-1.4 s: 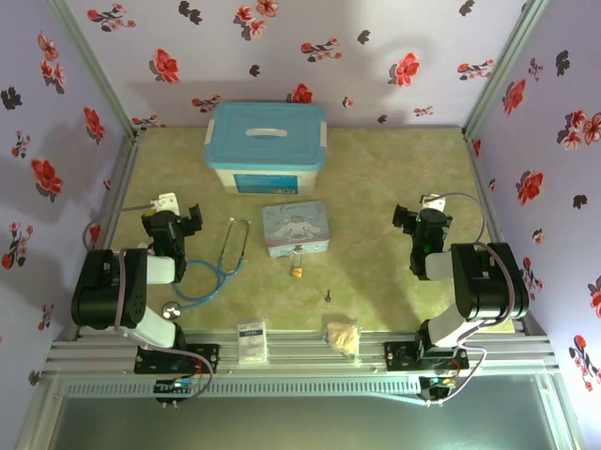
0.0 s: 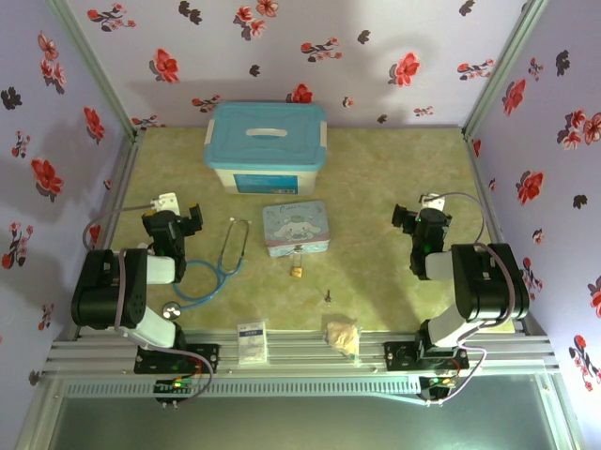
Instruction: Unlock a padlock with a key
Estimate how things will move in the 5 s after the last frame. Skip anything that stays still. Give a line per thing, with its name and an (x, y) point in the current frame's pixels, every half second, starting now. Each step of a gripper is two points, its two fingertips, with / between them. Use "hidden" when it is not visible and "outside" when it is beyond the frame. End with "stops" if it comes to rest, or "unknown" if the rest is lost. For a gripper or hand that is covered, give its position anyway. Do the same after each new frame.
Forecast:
robot's left gripper: (156, 211)/(188, 203) (143, 201)/(175, 187) (227, 229)/(251, 220) (253, 254)/(277, 248) (247, 258)/(272, 251) (247, 259)/(272, 252) (247, 261)/(271, 254) (246, 263)/(270, 256) (247, 262)/(271, 255) (259, 259)/(278, 249) (285, 258)/(295, 240)
robot's right gripper: (404, 206)/(436, 212) (413, 184)/(445, 195) (350, 233)/(374, 235) (325, 290)/(338, 287) (322, 299)/(332, 296) (319, 299)/(326, 297) (325, 300)/(332, 298) (327, 302)/(336, 299) (330, 302)/(330, 302) (337, 290)/(337, 290) (308, 265)/(308, 265)

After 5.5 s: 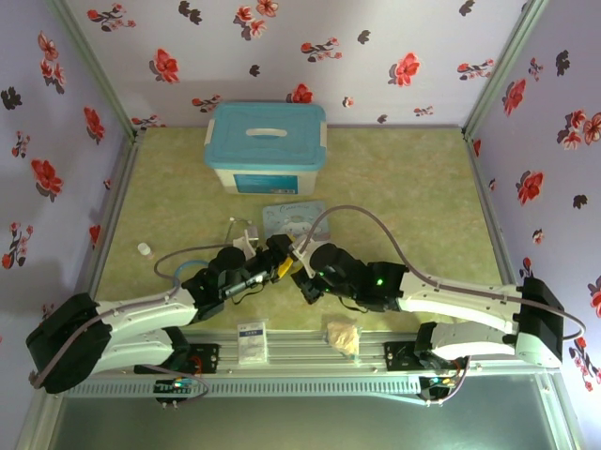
robot's left gripper: (292, 255)/(296, 239) (282, 266)/(283, 243) (295, 259)/(287, 234) (291, 254)/(287, 241) (290, 253)/(289, 248) (289, 252)/(289, 252) (290, 241)/(290, 241) (286, 230)/(286, 230) (288, 234)/(288, 234) (289, 234)/(289, 234) (264, 234)/(269, 226)
robot's right gripper: (293, 272)/(294, 272) (300, 257)/(300, 257) (279, 258)/(279, 258) (286, 265)/(286, 264) (289, 264)/(289, 264) (292, 265)/(292, 265) (302, 254)/(316, 250) (292, 258)/(297, 251) (284, 261)/(286, 256) (283, 256)/(283, 256) (306, 253)/(306, 253)

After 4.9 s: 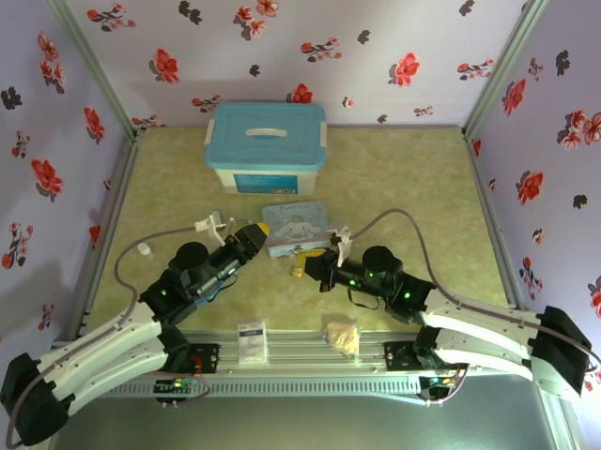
robot's left gripper: (260, 231)/(265, 224) (283, 244)/(288, 233) (288, 248)/(294, 234) (287, 247)/(290, 236) (287, 246)/(289, 240) (286, 245)/(286, 245) (278, 224)/(278, 224) (281, 217)/(281, 217) (286, 215)/(286, 216) (288, 212)/(288, 212) (289, 211)/(289, 211)
robot's right gripper: (300, 255)/(300, 254) (301, 261)/(301, 261) (296, 259)/(296, 259) (291, 256)/(291, 256) (289, 259)/(289, 259) (287, 260)/(288, 258) (293, 241)/(311, 230) (286, 239)/(288, 232) (296, 241)/(299, 230) (290, 236)/(291, 225) (288, 233)/(288, 229)

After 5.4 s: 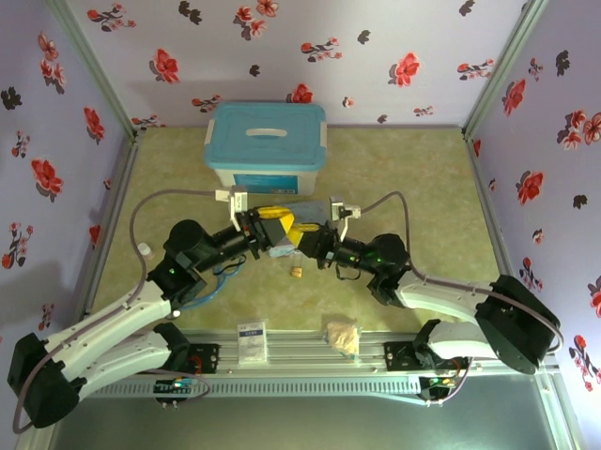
small metal key: hidden (309, 233) (330, 245) (339, 252) (340, 253) (337, 258) (330, 268) (324, 275) (318, 277) (313, 277) (311, 274)
robot's left gripper: (287, 209)/(290, 212) (260, 197)/(279, 203) (282, 251)/(303, 252) (288, 263)/(302, 264) (292, 264)/(302, 265) (301, 264)/(306, 264) (306, 264)/(307, 264) (305, 263)/(306, 263) (301, 260)/(303, 259) stops
robot's right gripper: (289, 231)/(289, 231) (306, 234)/(306, 234) (334, 251)/(334, 251) (339, 257)/(340, 257) (342, 259)/(342, 259) (338, 265)/(339, 265) (333, 273)/(333, 273) (327, 282)/(327, 283) (318, 282)/(318, 282) (314, 283)/(314, 283) (312, 279)/(312, 279)

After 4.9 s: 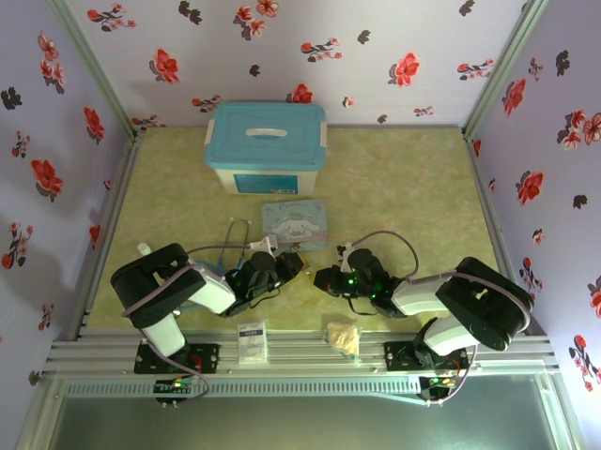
robot's right gripper: (311, 279)/(312, 279) (313, 276)/(313, 276) (308, 275)/(308, 275) (311, 271)/(311, 272) (314, 275)/(314, 275) (313, 274)/(313, 275) (312, 273)/(312, 273) (311, 268)/(311, 268) stops

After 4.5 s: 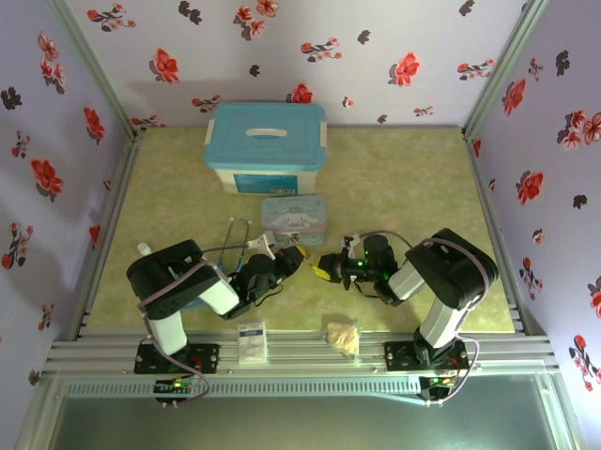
small metal key: (311, 264) (312, 263) (313, 262) (315, 262) (316, 276) hidden hidden hidden hidden (311, 276) (311, 276)
brass padlock: (302, 252) (303, 252) (304, 251) (307, 251) (307, 265) (305, 265) hidden hidden (303, 266) stops
robot's left gripper: (302, 249)/(303, 248) (304, 250)/(305, 249) (305, 250)/(306, 249) (308, 250)/(308, 250) (308, 262)/(309, 262) (307, 261)/(307, 261) stops
robot's right gripper: (312, 266)/(312, 266) (311, 265)/(311, 265) (310, 266)/(310, 266) (315, 265)/(315, 265) (323, 245)/(331, 247) (312, 273)/(322, 268) (308, 279)/(317, 272) (310, 278)/(315, 273) (307, 277)/(309, 276) (307, 278)/(307, 277) (305, 280)/(306, 280)

